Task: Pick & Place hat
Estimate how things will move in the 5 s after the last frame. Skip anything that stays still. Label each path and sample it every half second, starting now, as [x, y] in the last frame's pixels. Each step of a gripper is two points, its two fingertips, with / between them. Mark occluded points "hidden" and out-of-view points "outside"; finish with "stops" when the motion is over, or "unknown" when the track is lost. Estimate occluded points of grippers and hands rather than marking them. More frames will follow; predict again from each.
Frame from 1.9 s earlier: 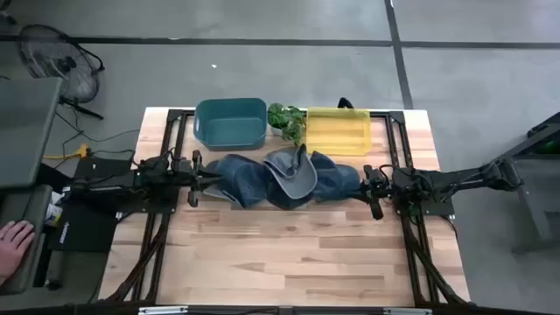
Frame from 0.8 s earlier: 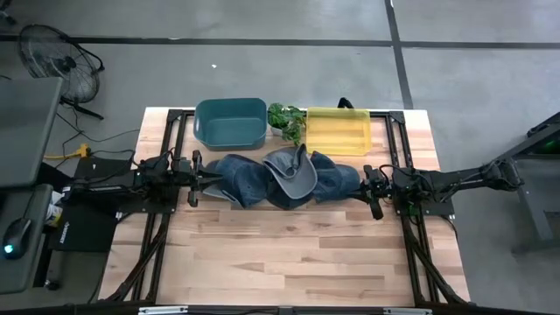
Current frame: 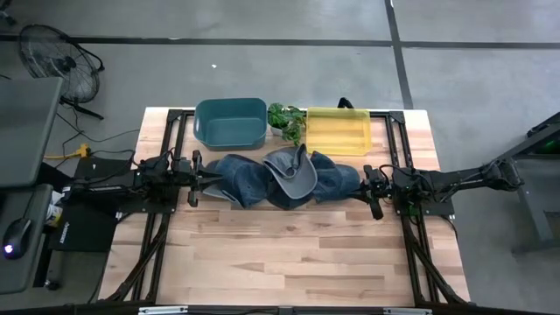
robot's right gripper: [345, 195]/[345, 195] [345, 195]/[345, 195] [345, 195]/[345, 195] [345, 195]/[345, 195] [345, 195]/[345, 195] [344, 193]/[344, 193] [344, 184]/[344, 184] [345, 176]/[345, 176] [346, 171]/[346, 171] [334, 178]/[334, 178] [323, 209]/[322, 206]

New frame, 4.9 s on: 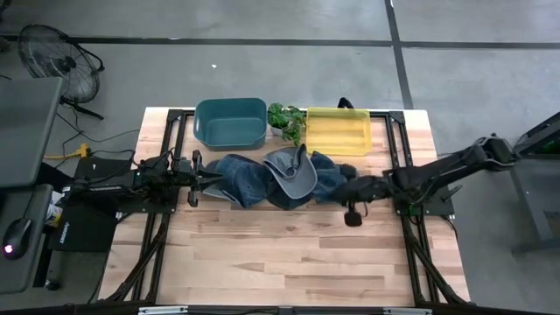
gray baseball cap: [291, 171] [291, 171] [291, 171] [291, 171] [291, 170] [289, 169] [286, 169] [284, 169] [283, 166] [279, 159] [275, 154]
robot's right gripper: [325, 202]/[324, 201] [313, 214]/[310, 201] [304, 205]/[303, 192] [304, 201]/[303, 189] [303, 193]/[302, 181] [301, 193]/[301, 187] [296, 192]/[296, 192] [293, 189]/[293, 189] [293, 187]/[293, 187] [290, 179]/[290, 179] [287, 175]/[287, 175]

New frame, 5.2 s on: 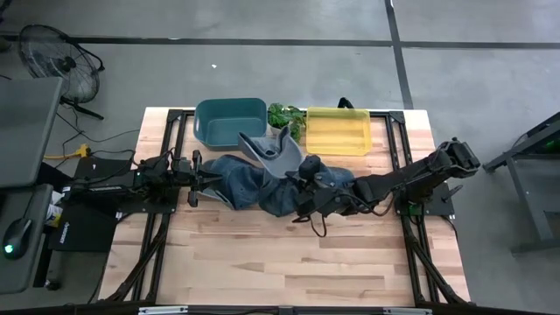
gray baseball cap: [274, 153] [268, 151] [263, 149] [256, 151] [246, 173] [240, 182] [237, 184] [230, 188] [223, 186] [218, 184] [218, 179]
robot's left gripper: [223, 177]/[223, 180] [220, 161]/[221, 163] [216, 151]/[218, 160] [216, 151]/[214, 151] [221, 168]/[218, 161] [221, 183]/[219, 177] [221, 183]/[218, 177] [221, 185]/[218, 179] [221, 188]/[219, 183] [221, 186]/[219, 182] [221, 182]/[221, 182]
robot's right gripper: [286, 174]/[286, 174] [285, 173]/[285, 173] [277, 168]/[277, 168] [276, 169]/[276, 169] [274, 187]/[274, 187] [274, 201]/[274, 201] [267, 200]/[267, 200] [259, 203]/[259, 203] [247, 198]/[247, 198] [243, 196]/[243, 196] [243, 192]/[243, 191]

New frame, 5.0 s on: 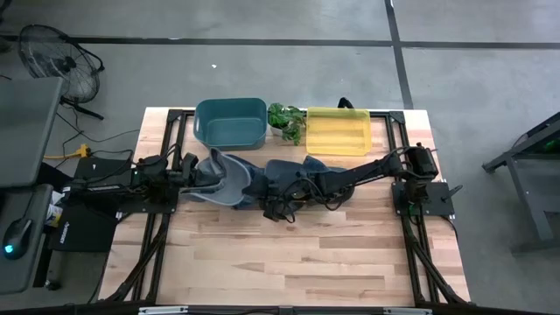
gray baseball cap: [218, 179] [221, 179] [221, 175] [220, 163] [213, 148] [227, 149] [229, 133] [232, 117] [233, 108] [231, 110] [230, 116]
robot's left gripper: [221, 182]/[221, 182] [220, 179]/[220, 179] [220, 174]/[220, 174] [216, 157]/[216, 157] [210, 144]/[210, 144] [228, 145]/[228, 145] [234, 114]/[234, 114] [229, 99]/[229, 99] [234, 104]/[234, 104] [233, 109]/[233, 108] [231, 115]/[231, 114]
robot's right gripper: [243, 192]/[243, 191] [244, 184]/[242, 181] [256, 174]/[254, 165] [287, 162]/[292, 151] [299, 163]/[305, 151] [313, 157]/[319, 146] [333, 143]/[339, 131] [343, 133]/[349, 122] stops

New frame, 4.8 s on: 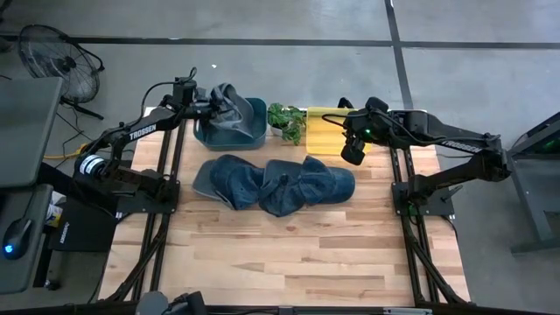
gray baseball cap: [230, 111] [230, 123] [231, 125] stops
robot's left gripper: [232, 109]/[232, 108] [233, 118]/[236, 116] [230, 118]/[238, 116] [213, 111]/[223, 111] [207, 113]/[217, 115] [217, 126]/[226, 130] [239, 132]/[247, 137] [258, 139]/[265, 144] [276, 149]/[282, 155] [281, 152]/[287, 158] [282, 152]/[288, 158]
robot's right gripper: [343, 134]/[349, 123] [342, 134]/[348, 123] [342, 136]/[348, 124] [343, 136]/[349, 125] [347, 139]/[352, 128] [348, 160]/[353, 149] [355, 178]/[362, 172] [352, 184]/[358, 183] [354, 182]/[361, 181] [345, 183]/[351, 184] [341, 182]/[346, 182]

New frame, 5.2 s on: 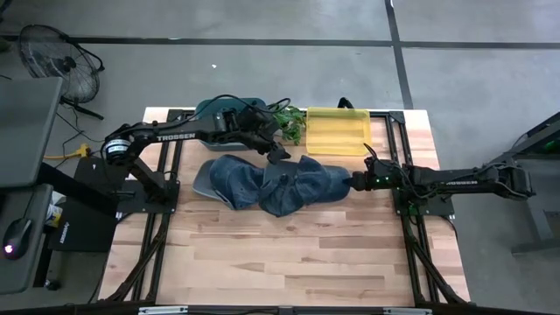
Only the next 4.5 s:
blue denim cap: [322, 181] [320, 180] [317, 179] [325, 163] [339, 143] [346, 123] [348, 111] [340, 110] [339, 114] [330, 127]
robot's left gripper: [284, 151]/[290, 157] [284, 151]/[290, 157] [284, 153]/[290, 158] [288, 155]/[294, 158] [294, 153]/[298, 156] [305, 143]/[308, 142] [300, 120]/[303, 115] [297, 115]/[300, 108] [294, 105]/[296, 98] [286, 115]/[287, 108]
robot's right gripper: [342, 181]/[346, 182] [343, 181]/[344, 181] [339, 180]/[340, 180] [345, 171]/[345, 171] [367, 148]/[367, 148] [374, 133]/[374, 133] [373, 126]/[373, 126] [359, 128]/[359, 128] [359, 136]/[359, 136] [351, 148]/[350, 148]

